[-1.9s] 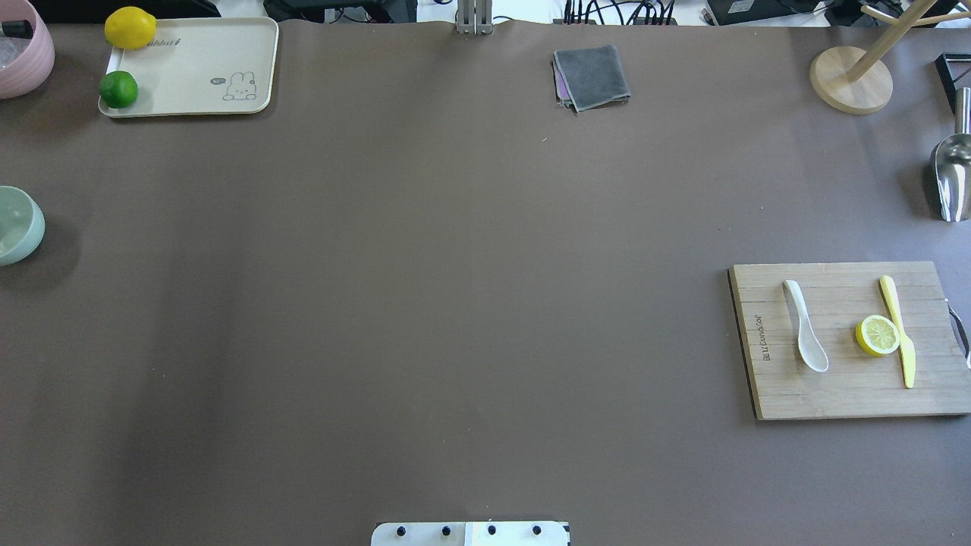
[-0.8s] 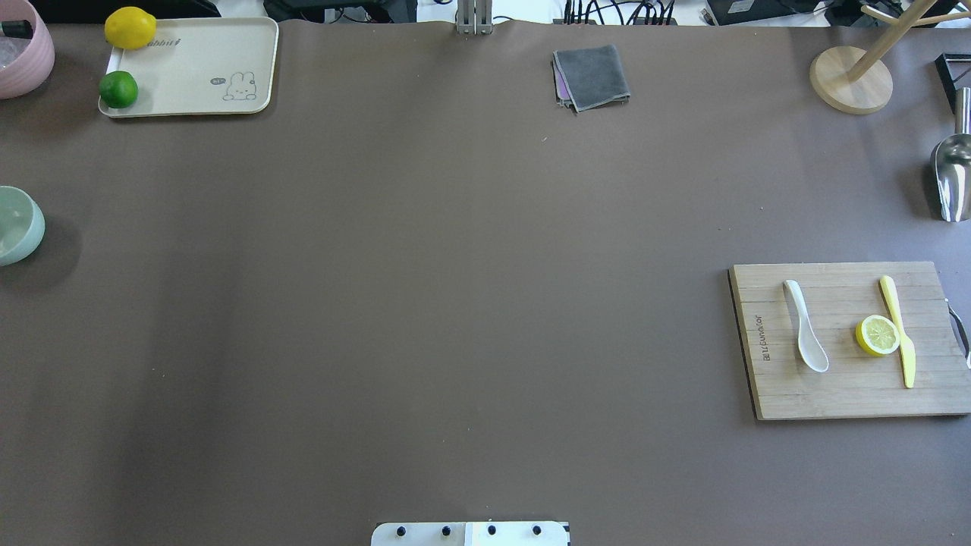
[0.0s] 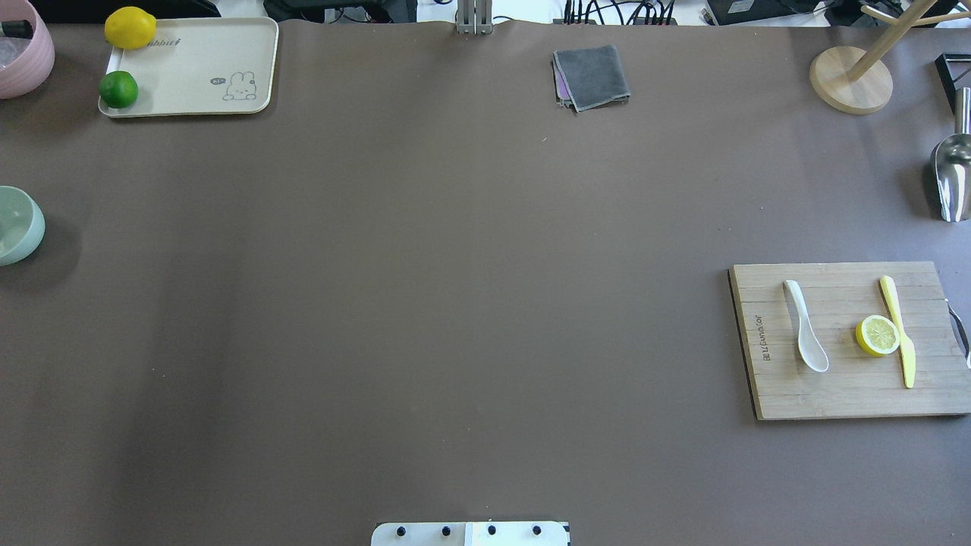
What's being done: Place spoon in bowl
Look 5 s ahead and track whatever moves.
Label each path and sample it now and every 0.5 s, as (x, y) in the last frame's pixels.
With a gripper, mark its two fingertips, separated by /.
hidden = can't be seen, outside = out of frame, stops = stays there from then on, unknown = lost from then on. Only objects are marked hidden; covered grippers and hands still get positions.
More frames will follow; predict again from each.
light green bowl: (5, 226) (5, 226) (5, 226) (5, 226) (5, 226) (5, 226) (5, 226) (5, 226) (15, 232) (103, 147) (245, 158)
robot's left gripper: outside outside outside outside outside outside outside outside outside (61, 159)/(63, 158) (213, 162)/(215, 161)
robot's right gripper: outside outside outside outside outside outside outside outside (968, 163)/outside (955, 170)/outside (930, 181)/outside

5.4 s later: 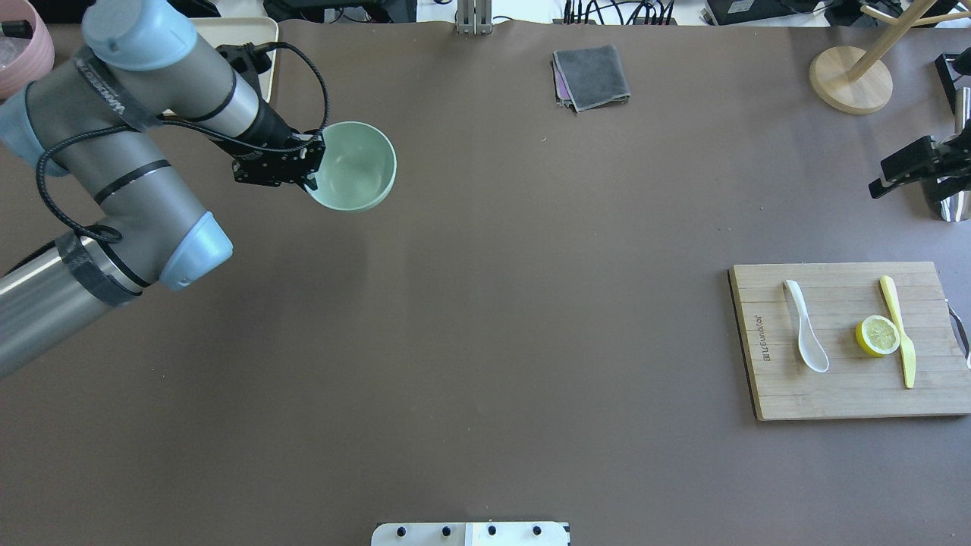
light green bowl: (350, 165) (395, 202) (440, 239) (457, 255) stops
white soup spoon: (807, 329) (807, 329) (807, 329) (807, 329) (807, 329) (807, 329) (807, 329) (807, 329) (806, 326) (803, 314) (751, 267)
robot's left gripper: (313, 186)/(315, 185) (386, 238)/(389, 238) (411, 262)/(414, 262) (419, 269)/(422, 268) (405, 264)/(448, 254) (391, 248)/(448, 235) (389, 242)/(446, 231) (385, 239)/(442, 228) (382, 237)/(439, 226) (364, 221)/(421, 212) (334, 183)/(390, 176)
robot's right gripper: (877, 194)/(934, 197) (830, 219)/(888, 222) (800, 243)/(857, 245) (787, 253)/(844, 253) (783, 263)/(841, 261) (781, 284)/(838, 280) (779, 300)/(832, 294) (786, 307)/(823, 303) (793, 308)/(803, 307) (785, 283)/(795, 282) (747, 218)/(757, 217)

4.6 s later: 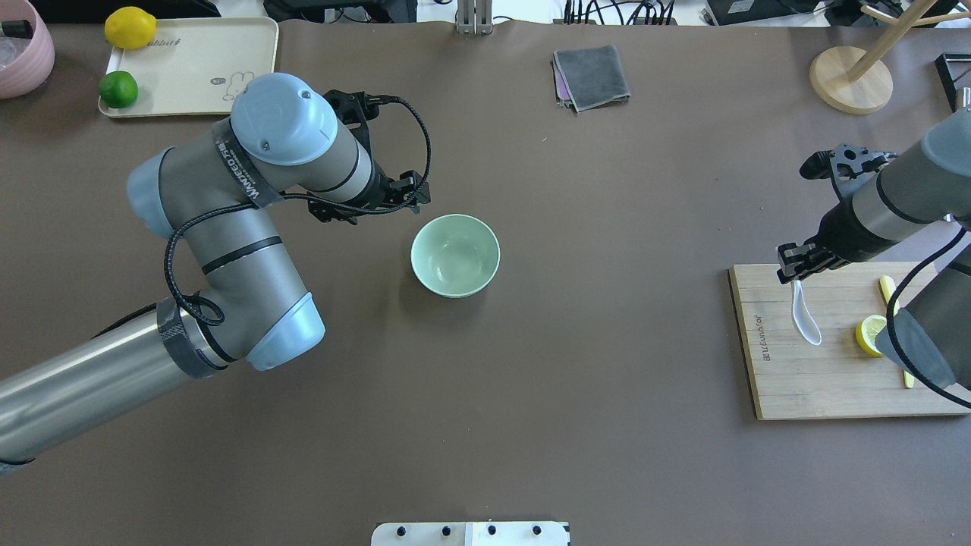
white soup spoon: (801, 306) (744, 261) (680, 221) (569, 222) (496, 219) (469, 220) (457, 238) (447, 245) stops
robot's left gripper: (359, 216)/(416, 207) (329, 180)/(385, 173) (255, 161)/(310, 160) (178, 164)/(233, 167) (129, 178)/(184, 186) (123, 180)/(178, 189) (124, 183)/(179, 191) (124, 183)/(179, 192) (127, 181)/(182, 189) (124, 177)/(179, 186) (60, 153)/(115, 169)
robot's right gripper: (784, 276)/(794, 275) (740, 211)/(750, 210) (667, 186)/(678, 185) (557, 188)/(568, 189) (489, 183)/(500, 184) (472, 189)/(483, 190) (459, 209)/(470, 209) (447, 216)/(458, 217) (441, 211)/(468, 214) (499, 188)/(555, 187) (629, 134)/(685, 132)

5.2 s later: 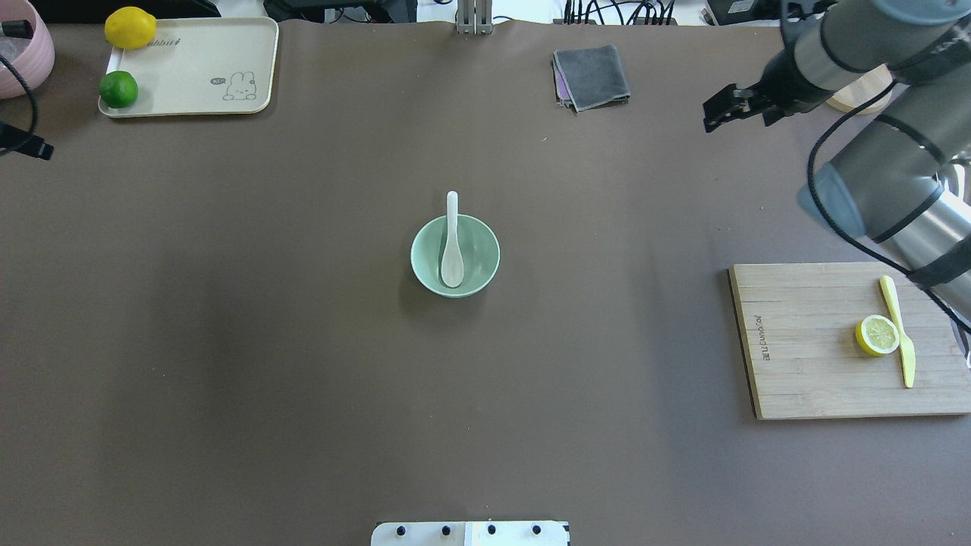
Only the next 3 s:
robot's left gripper: outside/(48, 152) outside outside outside outside outside outside
robot's right gripper: (712, 127)/(767, 121) (893, 158)/(949, 150) outside outside outside outside outside

